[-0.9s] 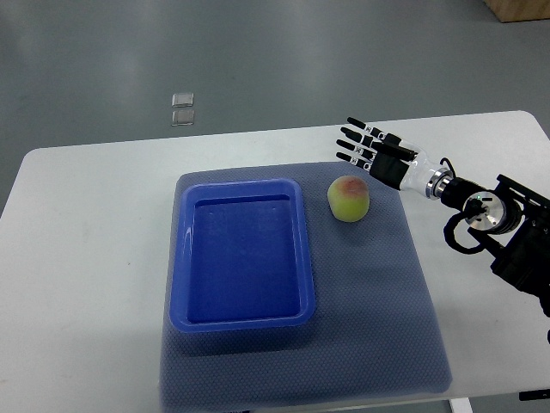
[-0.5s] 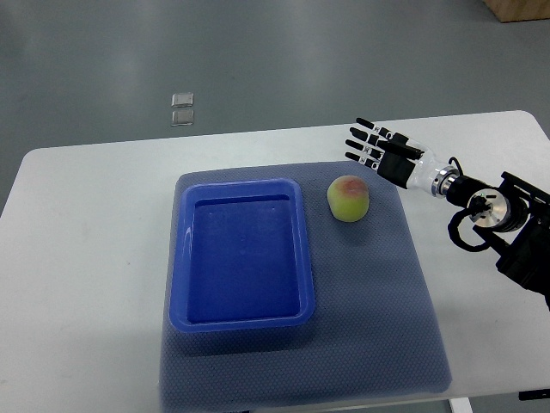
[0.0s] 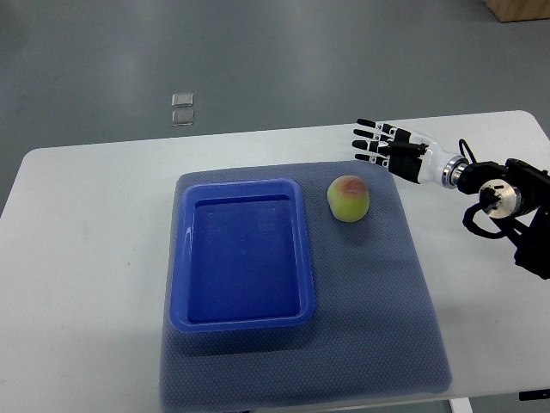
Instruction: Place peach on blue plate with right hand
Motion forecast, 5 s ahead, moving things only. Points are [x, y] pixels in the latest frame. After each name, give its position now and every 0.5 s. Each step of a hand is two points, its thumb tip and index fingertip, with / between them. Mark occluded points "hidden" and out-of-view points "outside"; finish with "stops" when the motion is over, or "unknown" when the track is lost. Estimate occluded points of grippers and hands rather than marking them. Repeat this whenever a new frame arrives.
yellow-red peach: [348, 199] [348, 199] [348, 199] [348, 199] [348, 200] [348, 203] [338, 184] [257, 205] [238, 234] [237, 240] [237, 240]
five-fingered robot hand: [381, 149]/[357, 121] [362, 175]/[349, 136] [366, 203]/[346, 158] [370, 208]/[346, 162] [363, 210]/[342, 170] [353, 214]/[335, 180] [342, 197]/[325, 162] [264, 219]/[239, 184] [248, 246]/[217, 214] [252, 205]/[228, 162] [352, 153]/[316, 130]

